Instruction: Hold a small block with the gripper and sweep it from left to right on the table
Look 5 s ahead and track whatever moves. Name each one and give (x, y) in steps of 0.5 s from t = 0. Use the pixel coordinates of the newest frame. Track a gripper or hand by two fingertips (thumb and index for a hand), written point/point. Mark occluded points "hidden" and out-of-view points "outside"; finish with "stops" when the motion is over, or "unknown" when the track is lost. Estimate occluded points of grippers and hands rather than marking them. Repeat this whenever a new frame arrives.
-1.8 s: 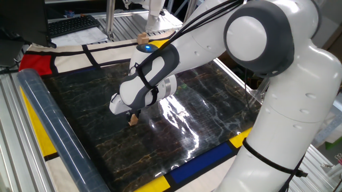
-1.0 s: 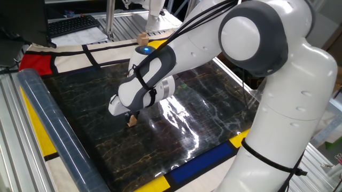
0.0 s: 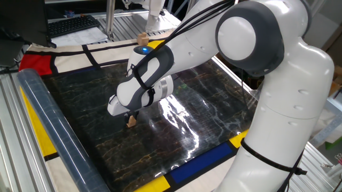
small wooden block: (131, 122) (130, 123) (130, 124) (129, 125) (131, 123) (132, 123) (131, 123) (128, 125) (124, 130) (123, 131) (122, 132)
gripper: (133, 120)/(128, 122) (131, 121)/(126, 123) (130, 123)/(125, 125) (131, 123)/(126, 125) (134, 121)/(129, 123) (134, 120)/(129, 122) (132, 121)/(127, 123) (131, 122)/(126, 124) (126, 130)/(120, 131) (126, 130)/(120, 131) (123, 132)/(118, 133)

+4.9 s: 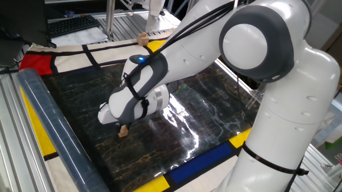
small wooden block: (123, 131) (119, 134) (118, 132) (117, 129) (116, 127) (114, 127) stops
gripper: (126, 129)/(120, 131) (122, 133)/(116, 134) (120, 129)/(114, 130) (119, 125)/(113, 127) (119, 124)/(113, 126) (119, 124)/(113, 126) (119, 124)/(113, 126) (126, 121)/(106, 128) (129, 106)/(110, 113) (134, 100)/(117, 107) (135, 99)/(117, 106)

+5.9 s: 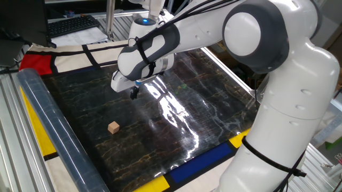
human hand: outside outside outside outside outside outside (68, 17)/(76, 17) (71, 21)/(79, 22) stops
gripper: (135, 99)/(117, 106) (142, 96)/(142, 96) (153, 94)/(153, 94) (160, 90)/(160, 90) (161, 88)/(161, 88) (163, 87)/(163, 87) (162, 86)/(162, 86) (161, 86)/(161, 86) (161, 86)/(161, 86) (164, 84)/(164, 84) (168, 79)/(168, 79)

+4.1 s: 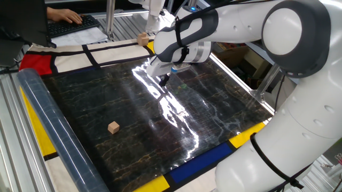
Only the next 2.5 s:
gripper: (162, 86)/(162, 86) (166, 81)/(166, 81) (168, 79)/(168, 79) stops

